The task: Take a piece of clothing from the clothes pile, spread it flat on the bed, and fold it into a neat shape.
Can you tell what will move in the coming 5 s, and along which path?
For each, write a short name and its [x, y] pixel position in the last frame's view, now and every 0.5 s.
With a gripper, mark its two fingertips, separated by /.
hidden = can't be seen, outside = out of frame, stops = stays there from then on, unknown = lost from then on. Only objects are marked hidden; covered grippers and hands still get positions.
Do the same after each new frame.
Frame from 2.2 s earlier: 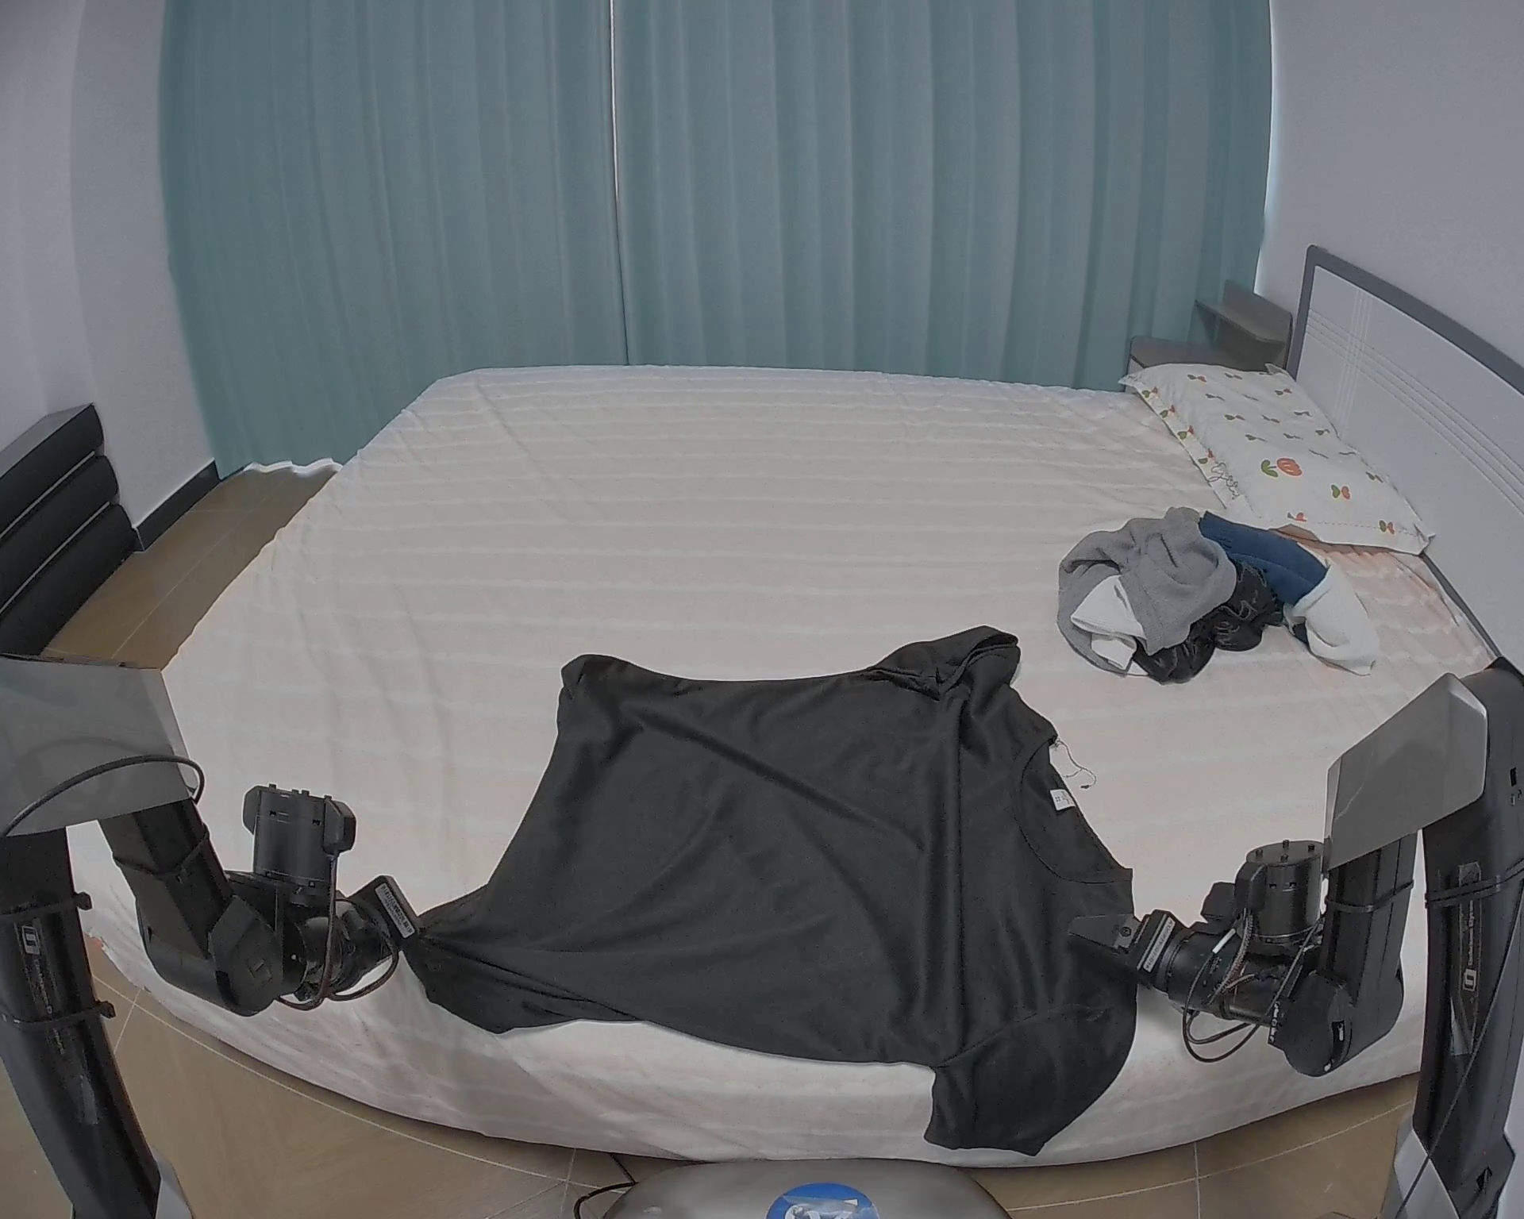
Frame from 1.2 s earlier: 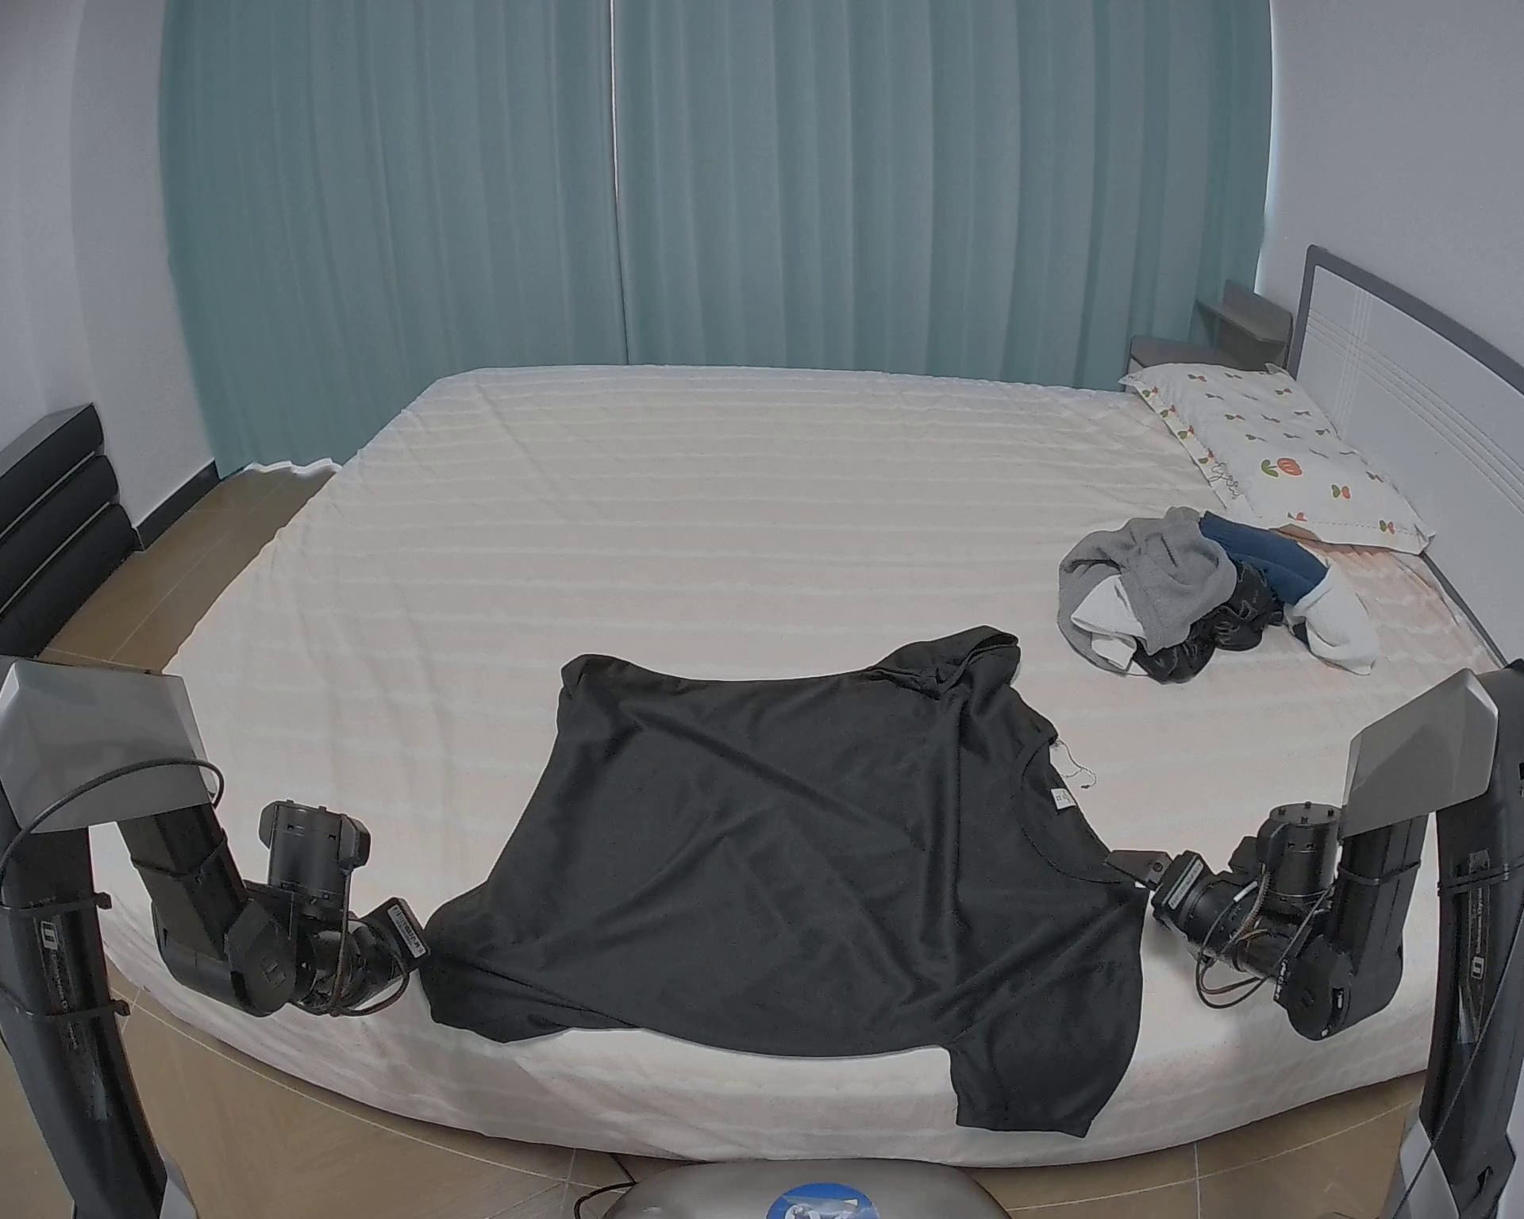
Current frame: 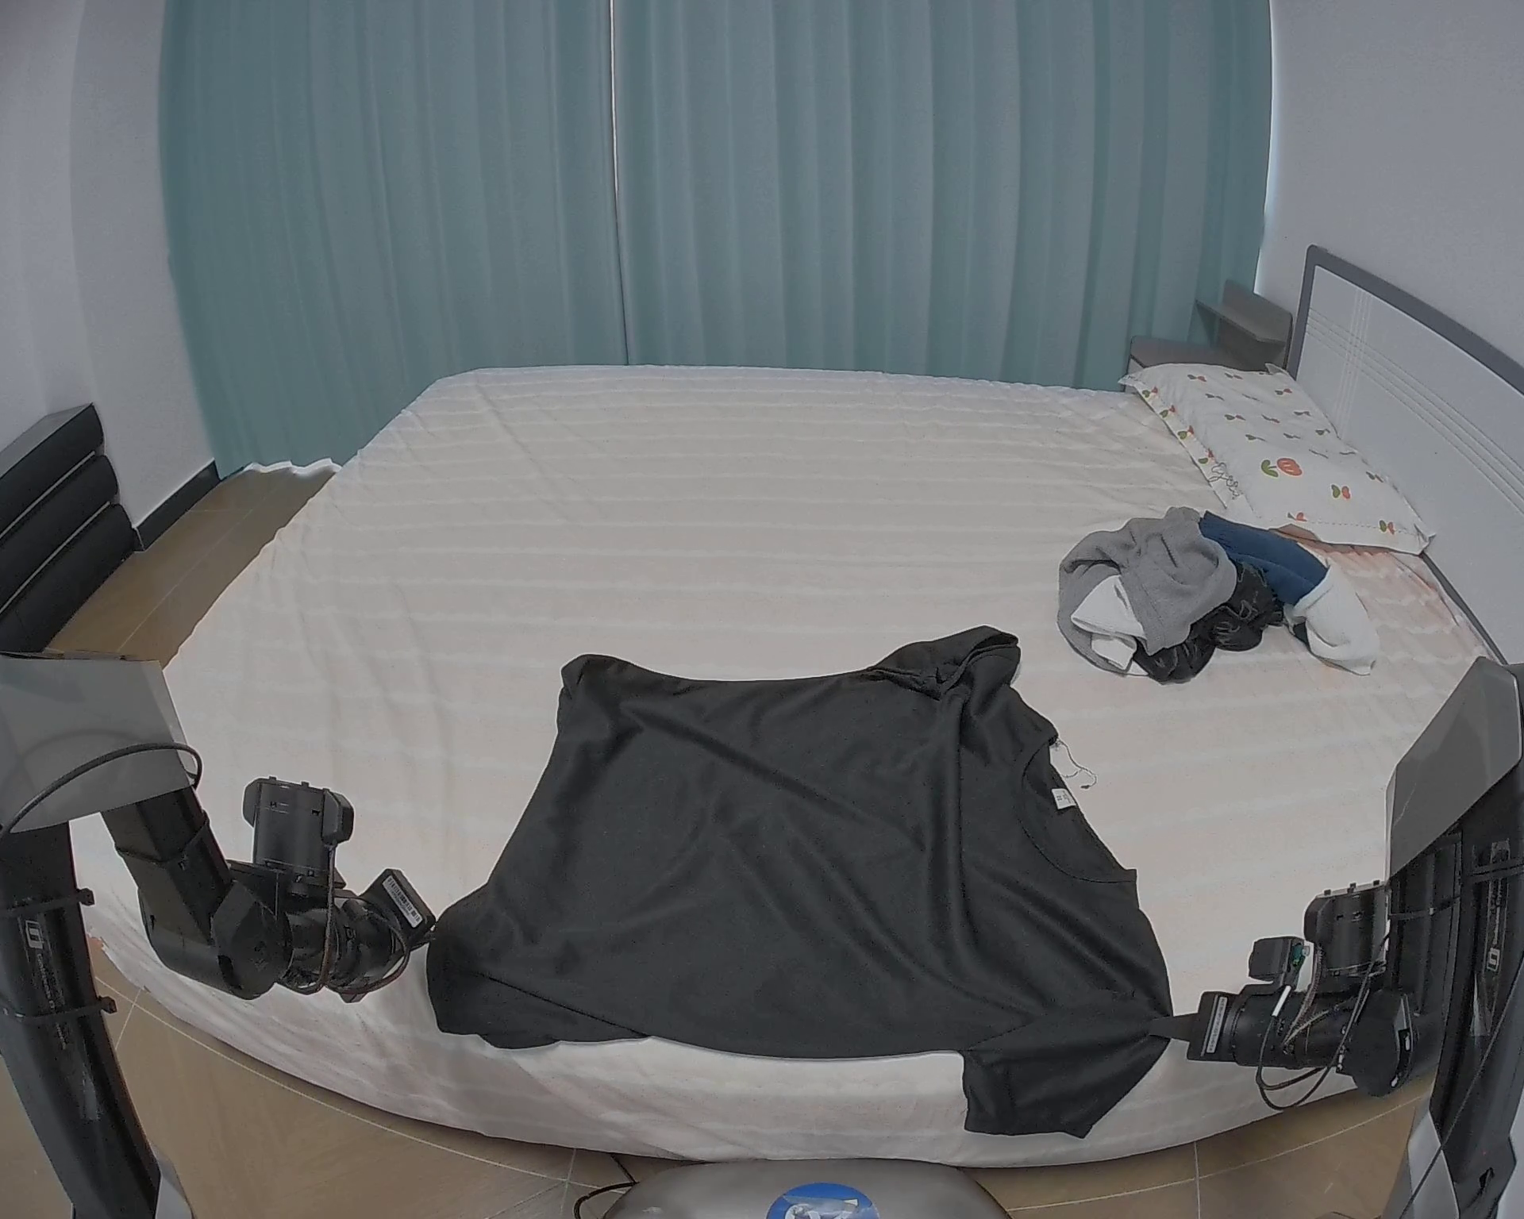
black T-shirt: [831, 869] [838, 871] [837, 871] [836, 871] [836, 871] [836, 871] [836, 882] [836, 900] stops
robot's left gripper: [427, 935]/[430, 931] [426, 933]/[430, 929] [431, 918]/[435, 914] [446, 908]/[449, 903] [453, 942]/[501, 866] [458, 909]/[499, 814] [455, 911]/[491, 812] [456, 902]/[491, 802] [456, 862]/[491, 762] [486, 724]/[523, 628] [538, 709]/[583, 628]
robot's right gripper: [1155, 1019]/[1159, 1020] [1180, 1021]/[1183, 1021] [1158, 981]/[1221, 990] [1133, 881]/[1167, 948] [1116, 839]/[1138, 919] [1115, 842]/[1137, 921] [1114, 843]/[1137, 922] [1113, 844]/[1136, 922] stops

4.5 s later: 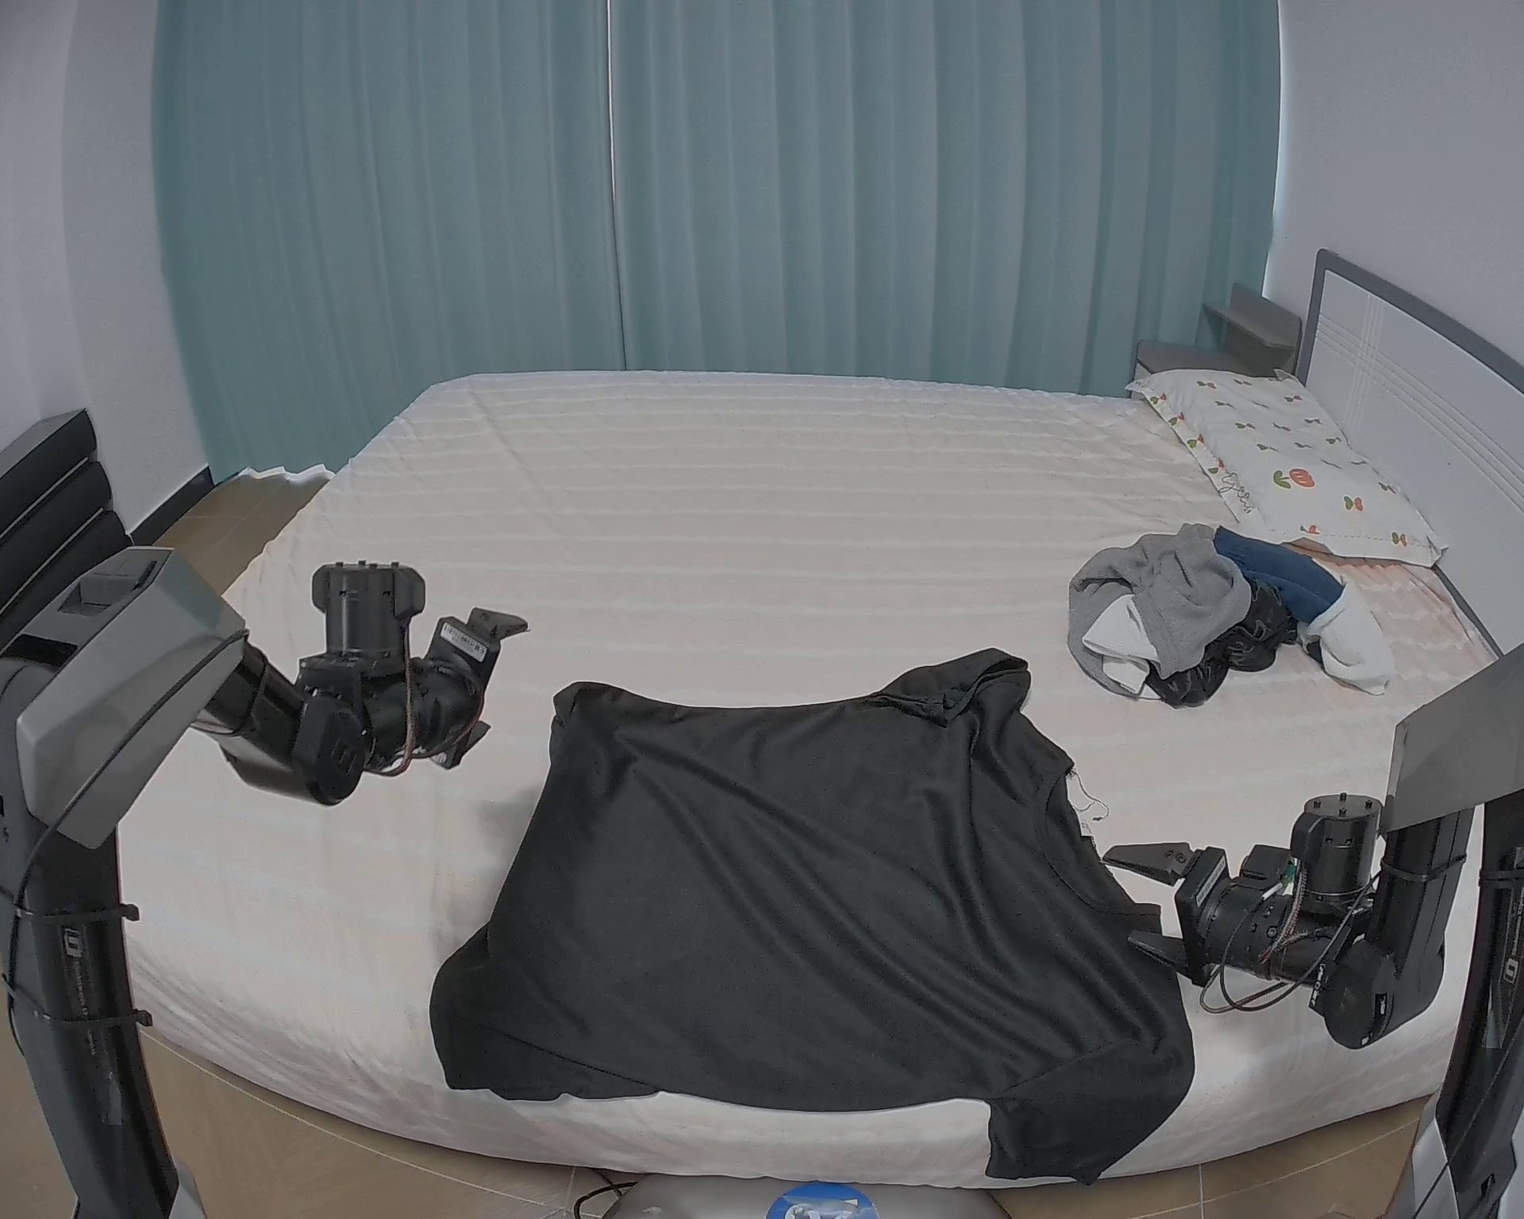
robot's left gripper: [486, 724]/[523, 628] [538, 709]/[583, 628] [551, 726]/[592, 666] [542, 660]/[546, 655] [520, 672]/[556, 635] [495, 711]/[537, 632] [495, 722]/[538, 644] [513, 734]/[556, 657] [522, 700]/[524, 696] [517, 689]/[520, 684] [508, 731]/[548, 654]

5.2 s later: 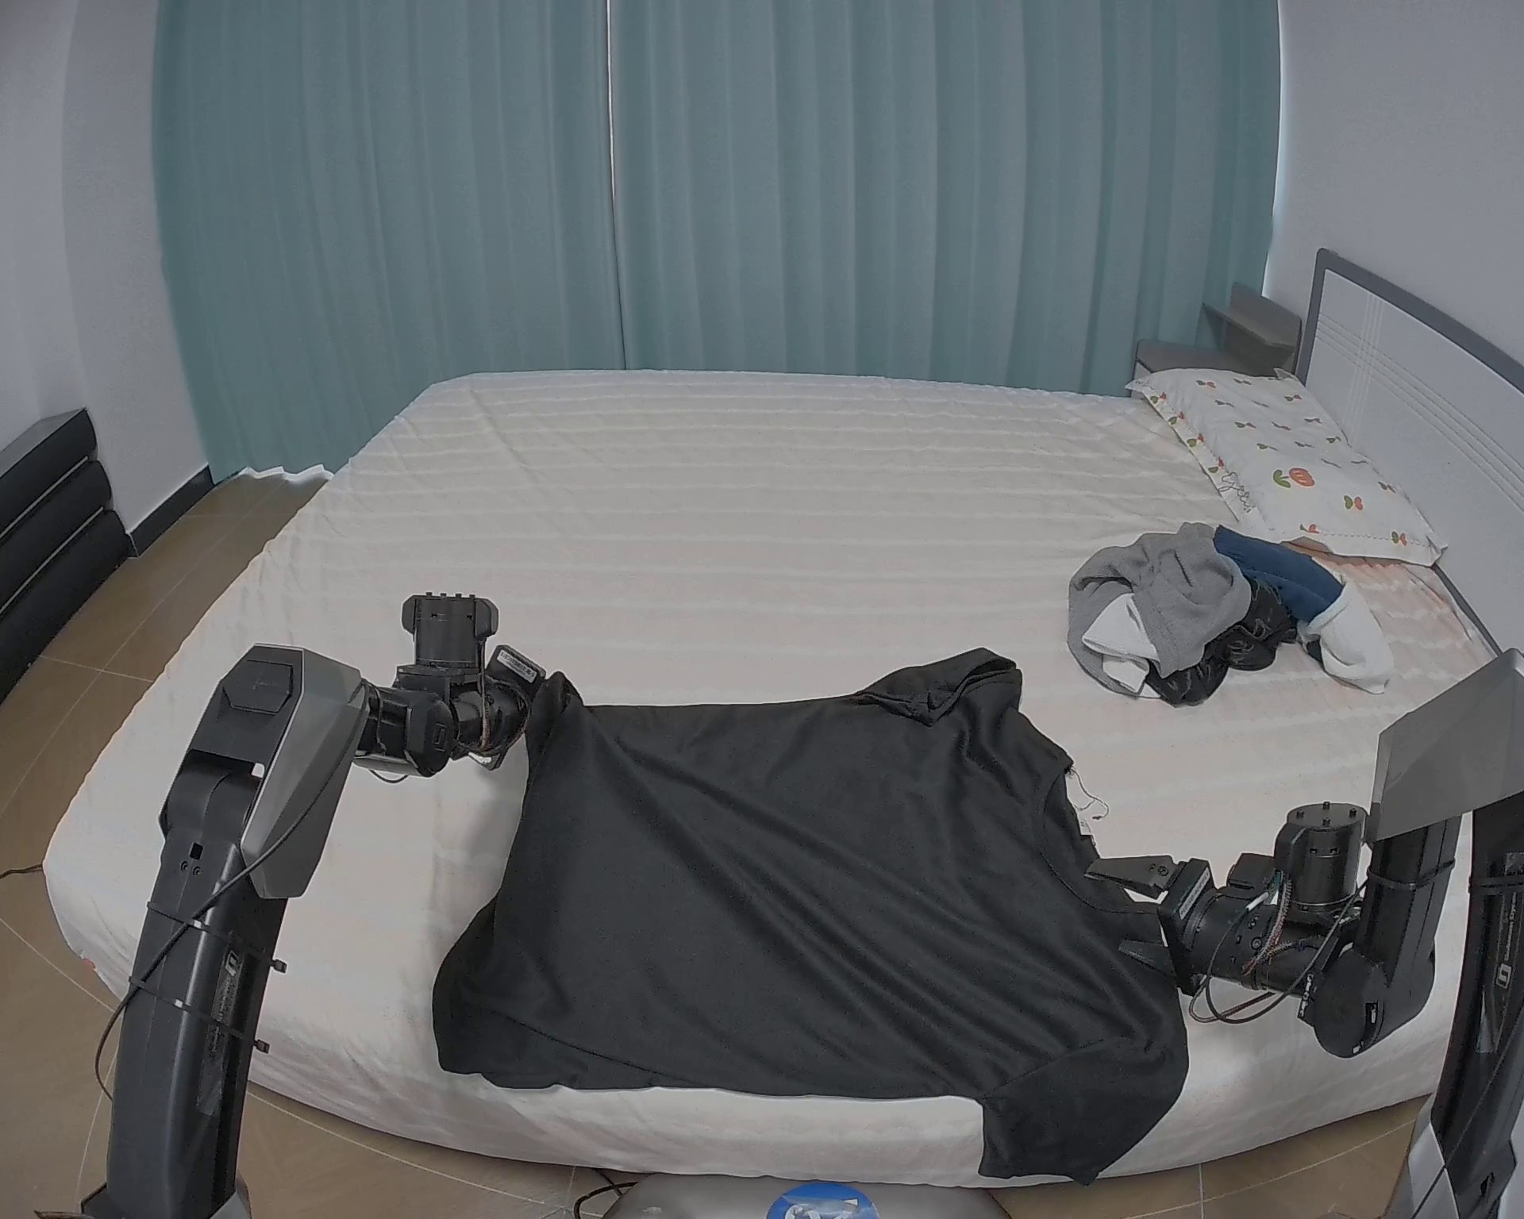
black T-shirt: [826, 902] [826, 902] [826, 902] [826, 902] [826, 902] [830, 901] [844, 898] [862, 895] [874, 893] [874, 893] [873, 867]
robot's left gripper: [525, 715]/[543, 682] [516, 689]/[518, 685] [502, 686]/[504, 681] [509, 694]/[510, 689] [513, 695]/[514, 690] [512, 694]/[513, 689] [512, 695]/[513, 689] [511, 701]/[513, 696] [517, 706]/[519, 702] [526, 690]/[528, 685] [541, 808]/[544, 803]
robot's right gripper: [1097, 860]/[1126, 935] [1097, 860]/[1125, 935] [1102, 840]/[1133, 914] [1077, 779]/[1121, 836] [1055, 795]/[1102, 835] [1096, 802]/[1099, 804] [1156, 787]/[1158, 790] [1181, 776]/[1183, 779] [1198, 769]/[1200, 772] [1179, 746]/[1222, 800] [1178, 802]/[1221, 860]

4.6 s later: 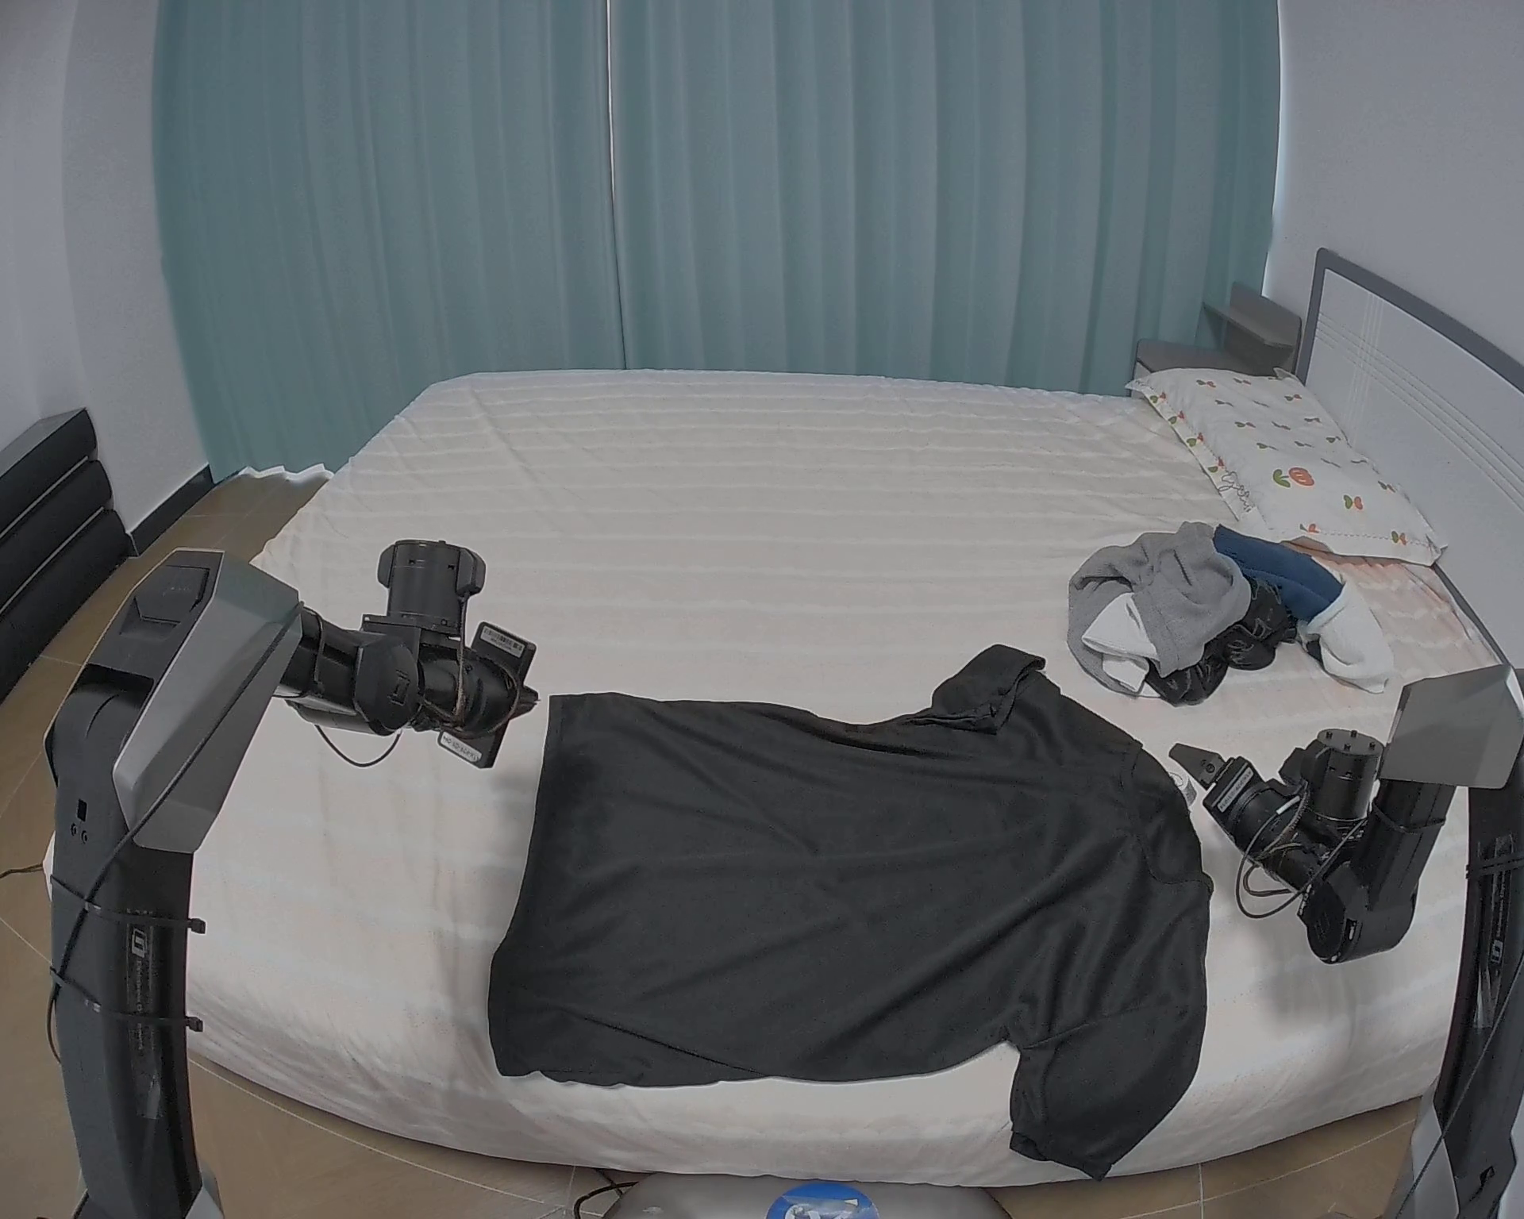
black T-shirt: [874, 893] [873, 861] [872, 829] [836, 830] [829, 836] [829, 841] [829, 841] [829, 840] [829, 836] [829, 839] [829, 856]
robot's left gripper: [532, 701]/[534, 695] [544, 834]/[547, 828] [564, 826]/[566, 820] [583, 833]/[585, 827] [516, 917]/[582, 830] [444, 987]/[521, 921] [439, 1000]/[519, 941] [477, 981]/[481, 977] [458, 975]/[462, 971] [444, 976]/[448, 973] [417, 995]/[421, 992]
robot's right gripper: [1182, 743]/[1225, 797] [1178, 815]/[1218, 875] [1174, 842]/[1209, 906] [1161, 853]/[1198, 916] [1146, 877]/[1187, 939] [1142, 894]/[1184, 955] [1138, 900]/[1181, 960] [1103, 956]/[1164, 992] [1074, 972]/[1135, 999] [1144, 986]/[1147, 987] [1159, 1010]/[1162, 1011]

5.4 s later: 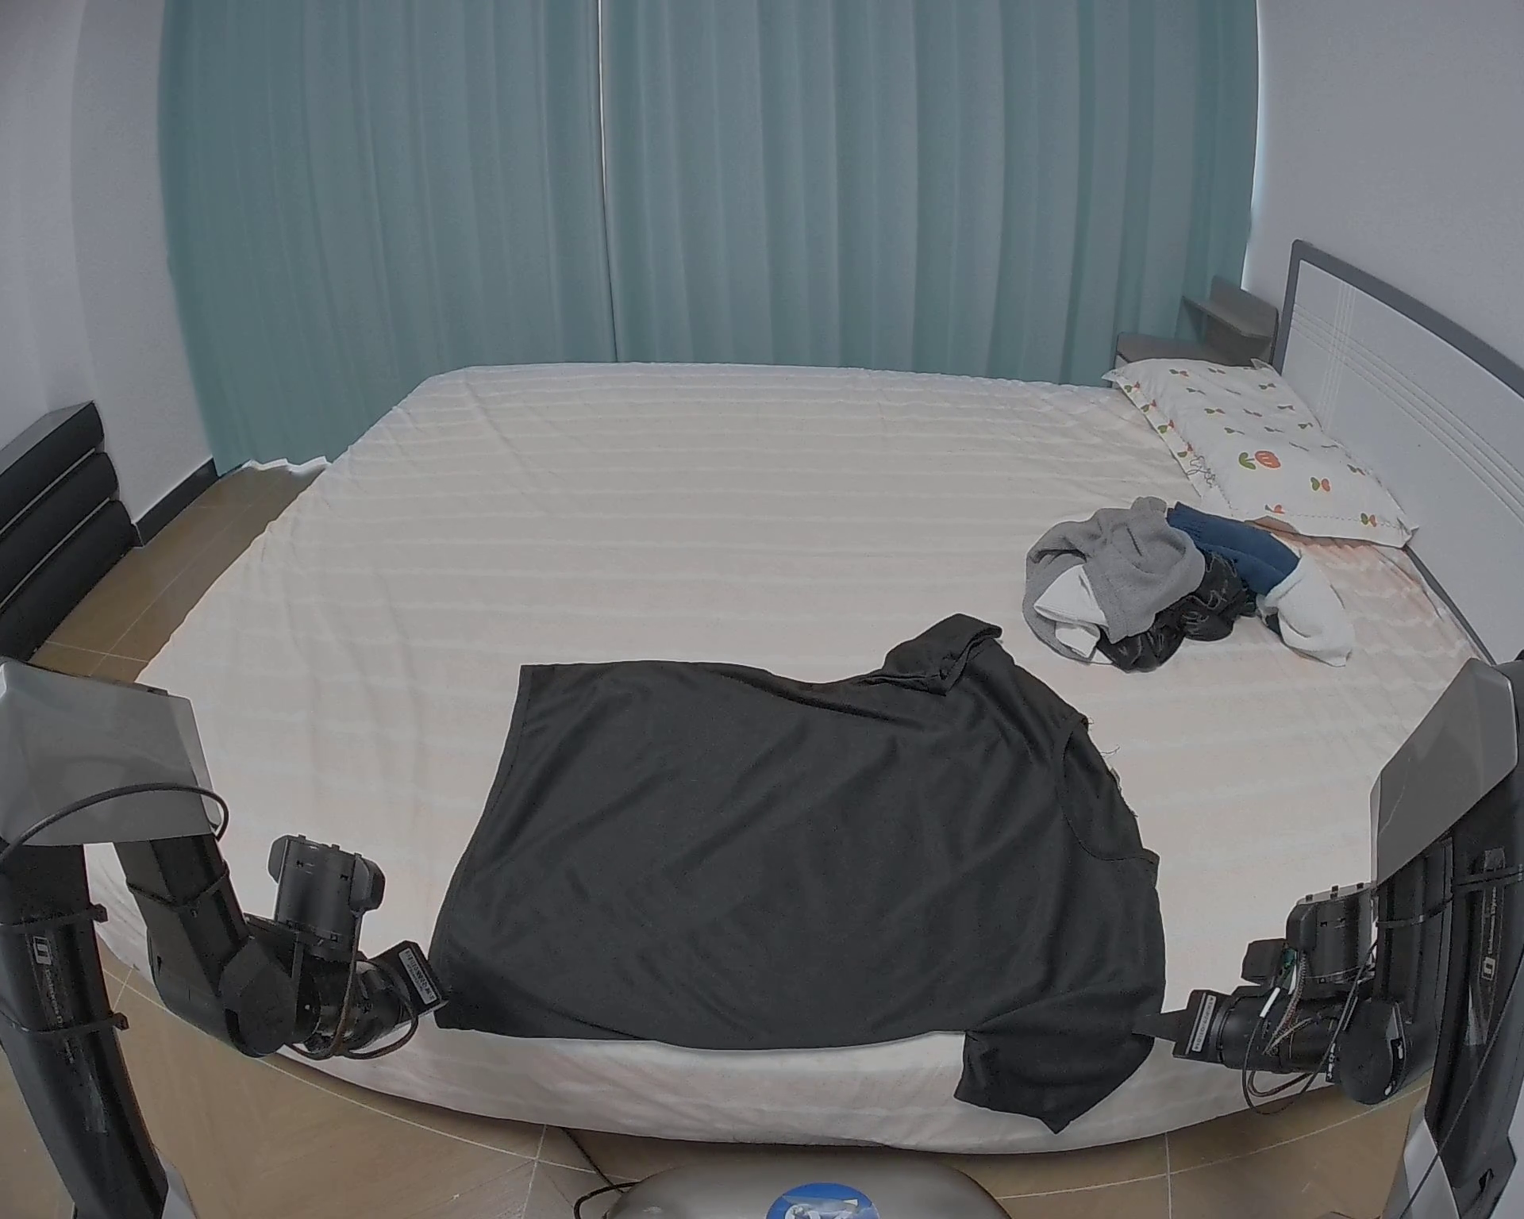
black T-shirt: [829, 862] [829, 862] [829, 862] [833, 864] [879, 867] [886, 917] [888, 929] [887, 944] stops
robot's left gripper: [395, 1008]/[443, 983] [391, 1006]/[472, 953] [410, 963]/[477, 892] [405, 946]/[464, 869] [406, 944]/[465, 867] [414, 937]/[465, 851] [424, 929]/[469, 838] stops
robot's right gripper: [1144, 1016]/[1168, 1022] [1129, 971]/[1190, 1003] [1137, 876]/[1167, 949] [1137, 859]/[1161, 939] [1128, 862]/[1154, 941] [1067, 824]/[1107, 897] [980, 733]/[1033, 801] [962, 702]/[1020, 766] [955, 675]/[1010, 737] [974, 562]/[1023, 621] [983, 659]/[1039, 713]

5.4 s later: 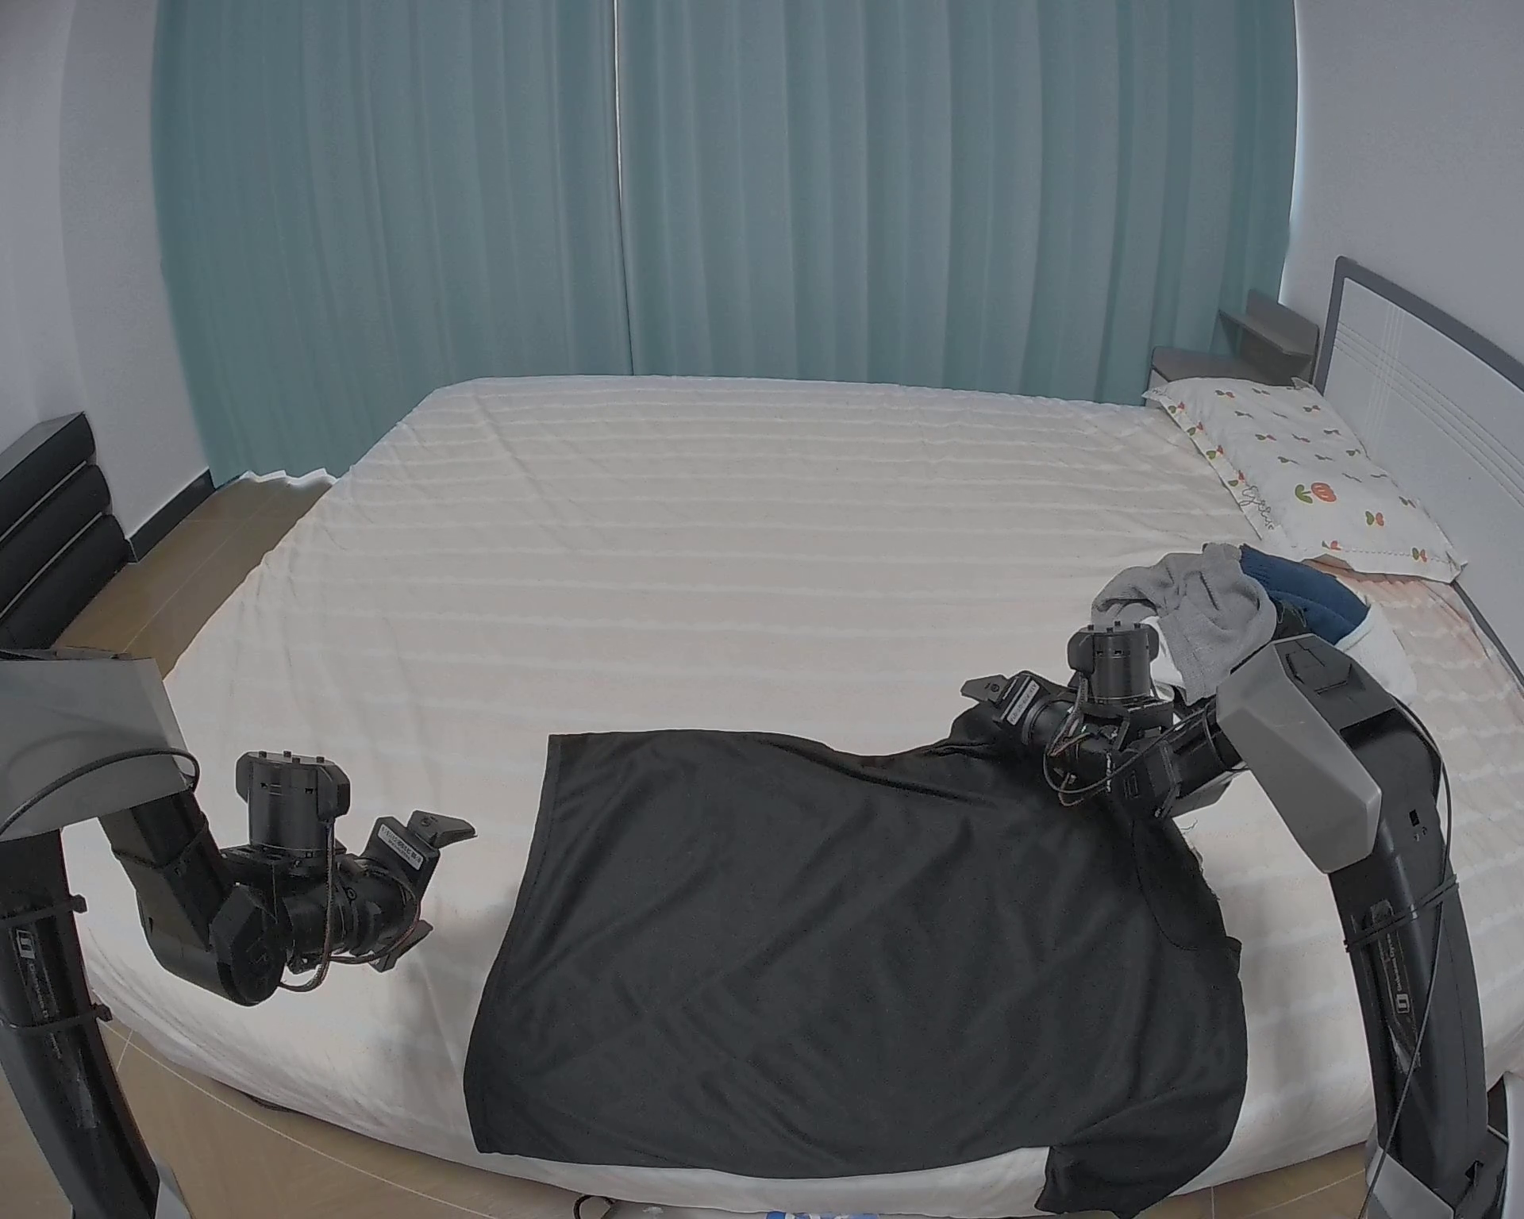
robot's right gripper: [972, 679]/[1030, 732] [974, 688]/[1033, 741] [982, 691]/[1043, 745] [952, 656]/[1010, 709] [928, 588]/[977, 641] [926, 657]/[993, 694] [997, 618]/[1061, 660] [1042, 665]/[1104, 703] [1059, 693]/[1081, 705] [1100, 679]/[1103, 681] [1079, 659]/[1130, 704]

